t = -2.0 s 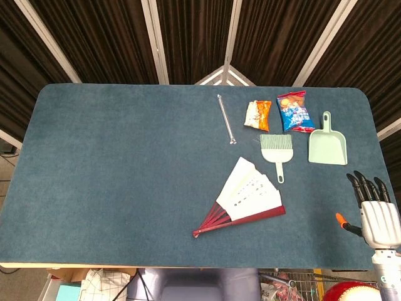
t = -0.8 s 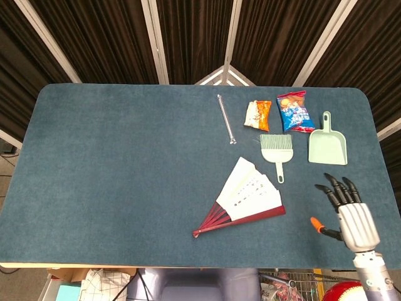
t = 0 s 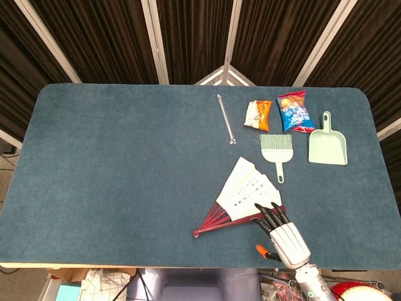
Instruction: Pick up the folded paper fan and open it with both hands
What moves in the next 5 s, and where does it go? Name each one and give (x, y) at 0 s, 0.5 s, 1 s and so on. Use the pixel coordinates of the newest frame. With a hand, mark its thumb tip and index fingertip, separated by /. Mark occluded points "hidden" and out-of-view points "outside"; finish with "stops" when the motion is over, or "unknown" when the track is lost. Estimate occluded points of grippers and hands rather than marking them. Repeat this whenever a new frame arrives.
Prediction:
right robot hand: (258, 246)/(251, 219) (250, 242)/(244, 218) (246, 236)/(239, 214) (240, 232)/(234, 212) (240, 226)/(236, 208) (242, 223)/(239, 206) (248, 221)/(244, 204) (253, 219)/(249, 202) (253, 217)/(252, 205) (253, 216)/(251, 206) (250, 216)/(248, 206)

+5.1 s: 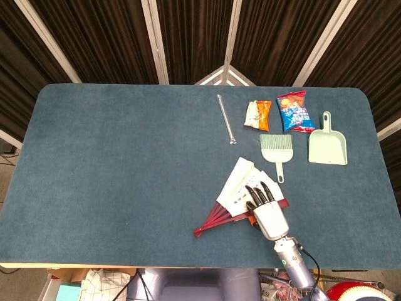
folding paper fan with red ribs: (243, 195) (243, 194) (245, 191) (248, 181) (242, 170) (226, 156) (193, 152) (159, 167) (131, 189) (111, 205) (119, 199)
left robot hand: outside outside outside outside outside (34, 219)/(20, 180) (80, 219)/(73, 181) (98, 213)/(91, 175) (107, 212)/(100, 175) (120, 215)/(115, 187) (118, 213)/(112, 197)
right robot hand: (249, 216)/(247, 206) (251, 215)/(249, 206) (250, 211)/(249, 203) (250, 198)/(249, 190) (247, 175)/(247, 167) (235, 150)/(235, 144) (204, 144)/(204, 138) (170, 159)/(170, 152) (144, 181)/(143, 174) (126, 197)/(124, 189) (133, 191)/(133, 183)

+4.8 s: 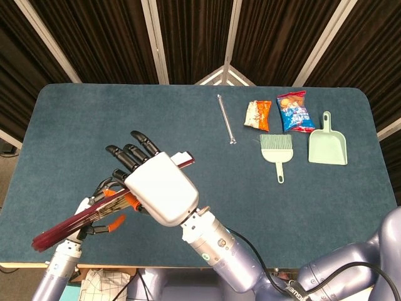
folding paper fan with red ribs: (113, 203) (128, 194) (137, 175) (140, 161) (150, 156) (156, 153) (163, 152) (167, 154) (164, 168) (149, 189) (148, 176)
left robot hand: (124, 216)/(117, 196) (109, 209)/(103, 200) (93, 199)/(92, 186) (86, 186)/(86, 171) (96, 176)/(97, 162) (98, 167)/(99, 156) (101, 163)/(103, 155) (107, 162)/(109, 153) (112, 169)/(111, 139) (106, 176)/(97, 139) (96, 166)/(95, 156)
right robot hand: (127, 195)/(125, 187) (143, 184)/(143, 177) (170, 170)/(170, 163) (195, 157)/(194, 150) (208, 155)/(208, 148) (222, 153)/(223, 146) (234, 149)/(235, 144) (239, 150)/(240, 145) (256, 174)/(245, 141) (270, 182)/(259, 140) (274, 171)/(269, 126)

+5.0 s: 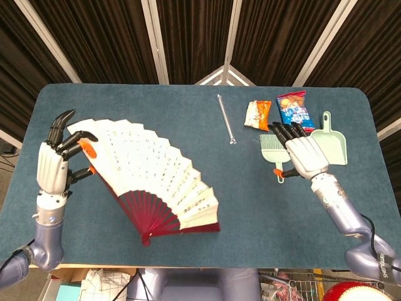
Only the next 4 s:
folding paper fan with red ribs: (148, 176) (188, 149) (185, 154) (172, 174) (160, 171) (165, 174) (171, 172) stops
left robot hand: (96, 166)/(95, 156) (145, 132)/(143, 123) (146, 142)/(144, 134) (123, 164)/(122, 157) (102, 163)/(102, 148) (95, 163)/(95, 117) (70, 163)/(61, 118) (38, 188)/(23, 146) (15, 213)/(3, 173)
right robot hand: (274, 171)/(269, 126) (289, 159)/(287, 114) (297, 159)/(297, 114) (295, 161)/(292, 116) (296, 163)/(294, 118) (296, 164)/(294, 120) (294, 165)/(293, 120) (292, 183)/(289, 139) (308, 204)/(309, 161)

